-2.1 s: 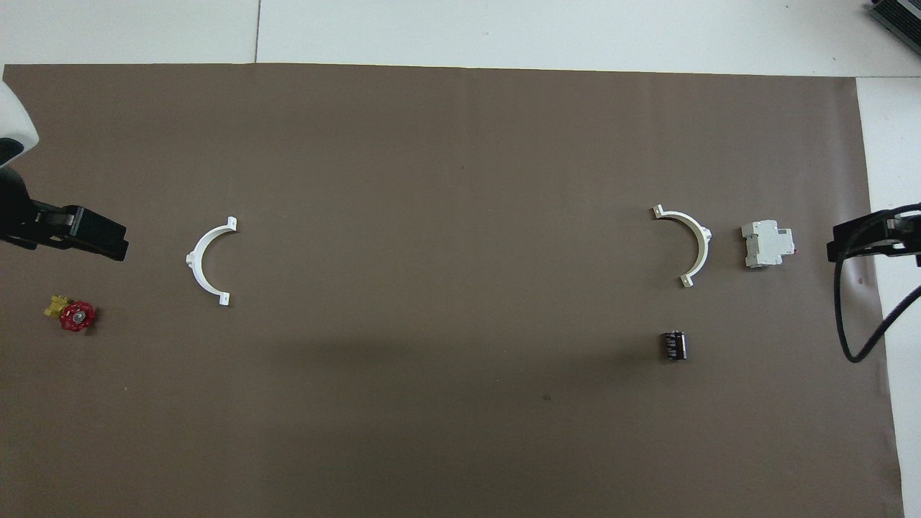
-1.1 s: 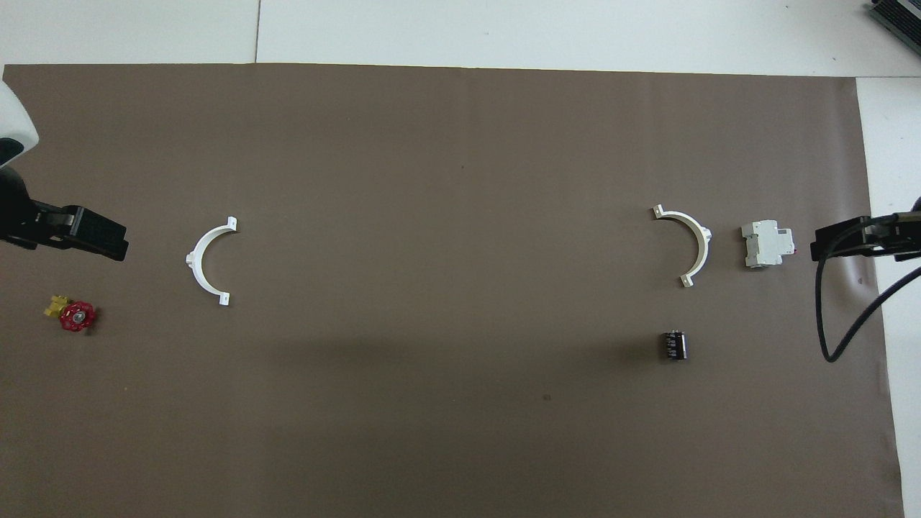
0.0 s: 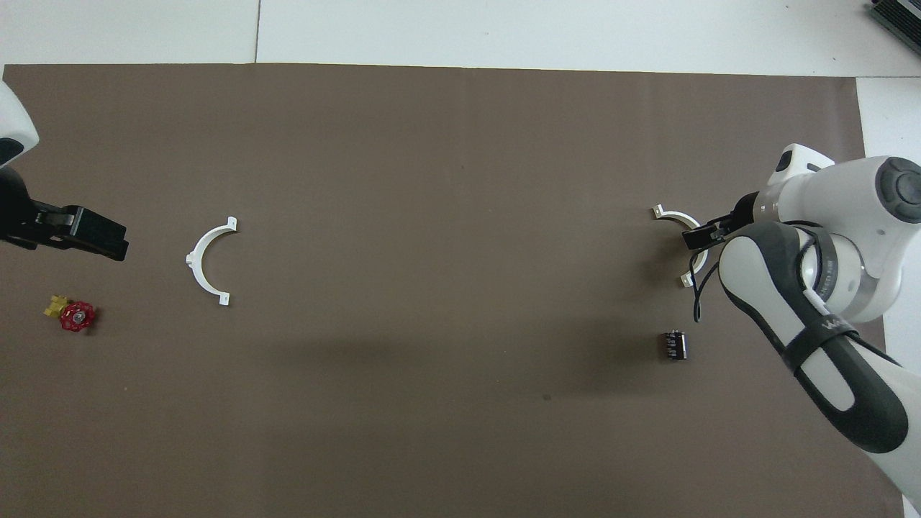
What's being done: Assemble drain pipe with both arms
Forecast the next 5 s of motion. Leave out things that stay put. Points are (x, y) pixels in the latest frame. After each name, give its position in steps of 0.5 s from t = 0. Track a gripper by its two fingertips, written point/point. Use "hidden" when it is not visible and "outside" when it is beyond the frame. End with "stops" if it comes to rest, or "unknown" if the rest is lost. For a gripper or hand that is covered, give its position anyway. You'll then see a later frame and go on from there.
white half-ring pipe clamp: (685, 246) (686, 244) (651, 238) (562, 228) (493, 239) (466, 252) (468, 259) stops
robot's left gripper: (112, 248)/(29, 238) (112, 248)/(29, 238) (112, 248)/(29, 238) (112, 248)/(29, 238) (112, 248)/(29, 238) (112, 248)/(29, 238) (112, 248)/(28, 238) (111, 248)/(27, 239) (114, 251)/(33, 245) (159, 248)/(90, 248) (182, 246)/(123, 249)
robot's right gripper: (727, 216)/(684, 236) (710, 221)/(694, 230) (700, 215)/(691, 220) (597, 213)/(587, 216) (507, 230)/(497, 232) (487, 241)/(477, 244) (490, 247)/(480, 250) (527, 226)/(482, 235) (692, 210)/(633, 205) (824, 245)/(757, 240) (920, 252)/(847, 247)

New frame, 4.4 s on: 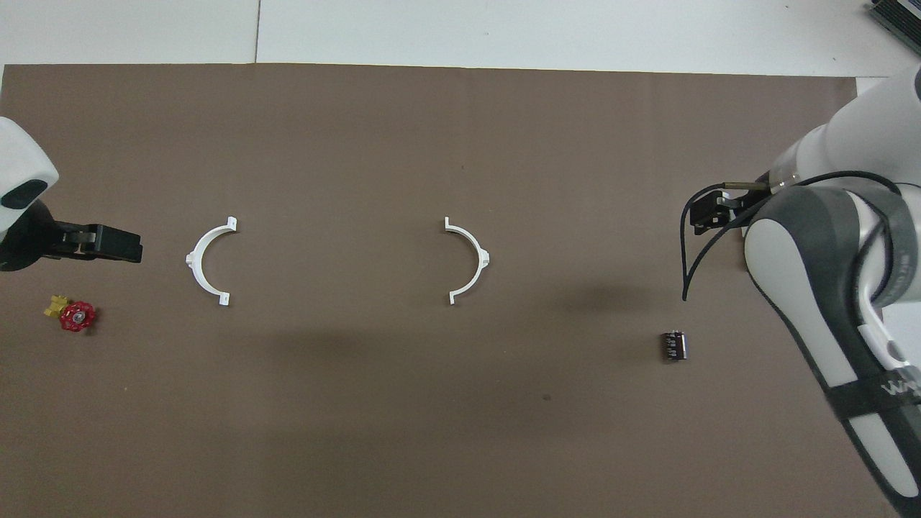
white half-ring pipe clamp: (210, 260) (210, 260) (210, 260) (210, 260) (210, 260) (211, 260) (225, 251) (295, 229) (363, 233) (393, 242) (410, 257)
robot's left gripper: (152, 248)/(81, 248) (184, 244)/(123, 246) (188, 258)/(133, 267) (205, 256)/(155, 271) (211, 257)/(161, 271) (210, 259)/(179, 267) (199, 255)/(190, 258) (295, 232)/(286, 236) (360, 240)/(352, 244) (390, 250)/(382, 254) (401, 267)/(394, 271)
robot's right gripper: (801, 242)/(734, 237) (910, 252)/(839, 247) outside/(890, 255) outside/(844, 256) (912, 261)/(829, 258) outside/(847, 261) stops

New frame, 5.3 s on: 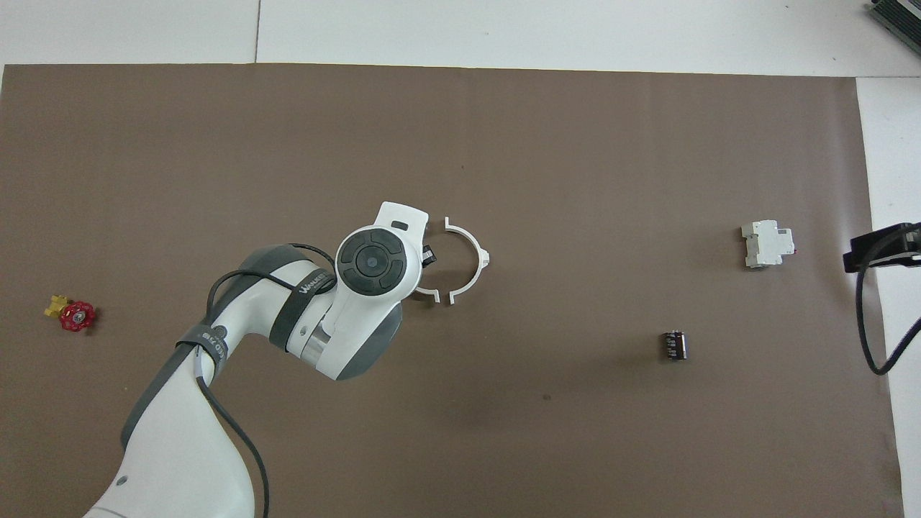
robot's left gripper: (409, 273)/(401, 278) (411, 272)/(403, 276) (411, 268)/(403, 272) (416, 270)/(408, 274) (417, 269)/(409, 273) (418, 268)/(410, 272) (420, 266)/(410, 272) (434, 261)/(391, 283) (376, 243)/(324, 262) (150, 243)/(79, 248) (110, 254)/(38, 252)
robot's right gripper: outside/(853, 262) outside/(853, 262) outside/(853, 262) outside/(853, 262) outside/(853, 262) outside/(853, 262) outside/(853, 262) outside/(853, 262) outside/(853, 262) (917, 263)/(835, 259) (904, 260)/(822, 258)

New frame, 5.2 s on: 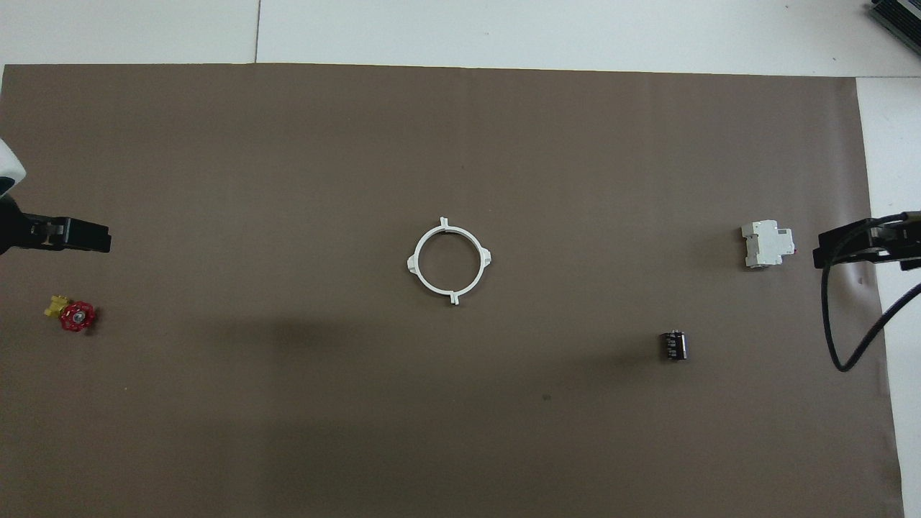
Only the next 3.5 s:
robot's left gripper: (99, 241)/(23, 238) (98, 246)/(18, 240) (112, 269)/(32, 260) (115, 273)/(34, 265) (99, 266)/(17, 260) (98, 257)/(17, 252) stops

